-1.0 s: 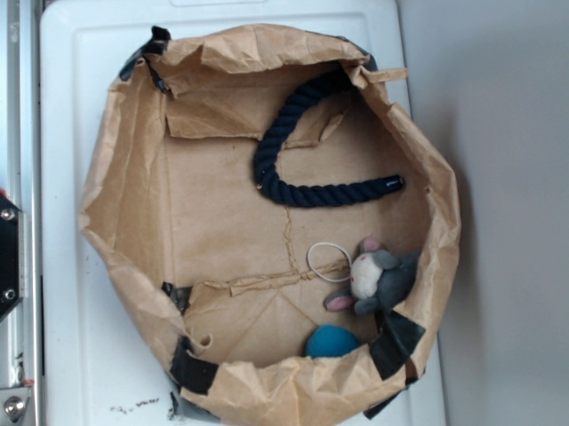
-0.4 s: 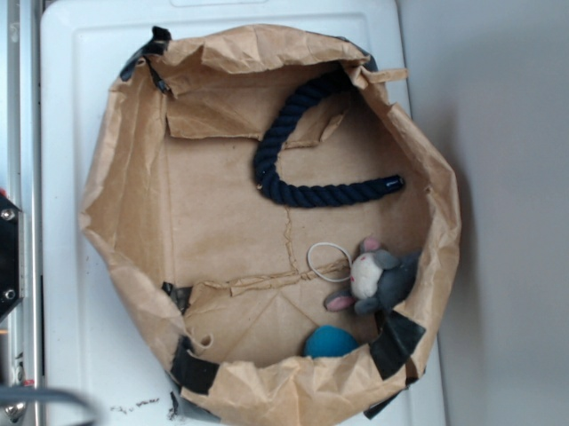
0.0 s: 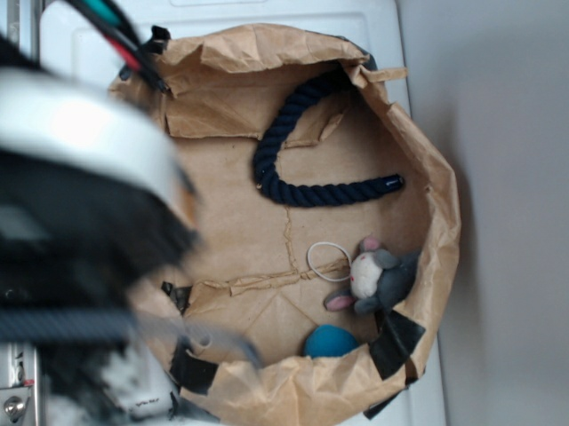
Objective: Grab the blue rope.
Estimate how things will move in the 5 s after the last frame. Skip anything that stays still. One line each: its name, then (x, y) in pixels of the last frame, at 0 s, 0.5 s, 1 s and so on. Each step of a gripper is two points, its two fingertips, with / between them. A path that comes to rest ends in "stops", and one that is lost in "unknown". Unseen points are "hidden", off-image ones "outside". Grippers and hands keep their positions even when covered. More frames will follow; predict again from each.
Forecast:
black robot gripper: outside outside (102, 257)/(93, 173) (234, 245)/(227, 165) (331, 240)/(322, 164) (335, 243)/(325, 168) (342, 235)/(327, 160) (328, 210)/(307, 140) (313, 185)/(286, 120) (332, 181)/(308, 119) (350, 184)/(326, 126)

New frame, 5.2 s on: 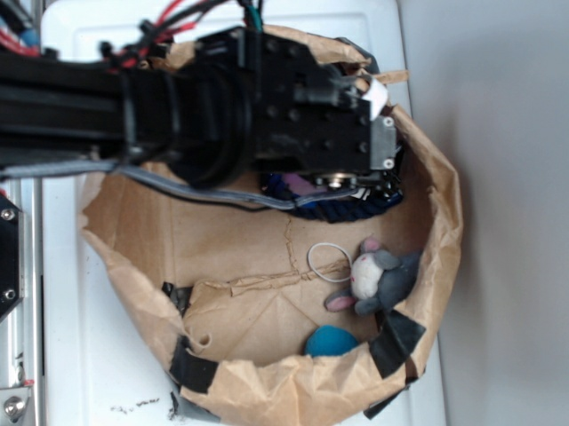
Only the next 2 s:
dark blue rope: (315, 162) (310, 166) (307, 169) (310, 170) (318, 173)
black robot gripper: (357, 185)/(333, 129) (302, 191)/(278, 131) (274, 200)/(252, 140) (302, 205)/(274, 154) (326, 206)/(295, 165)

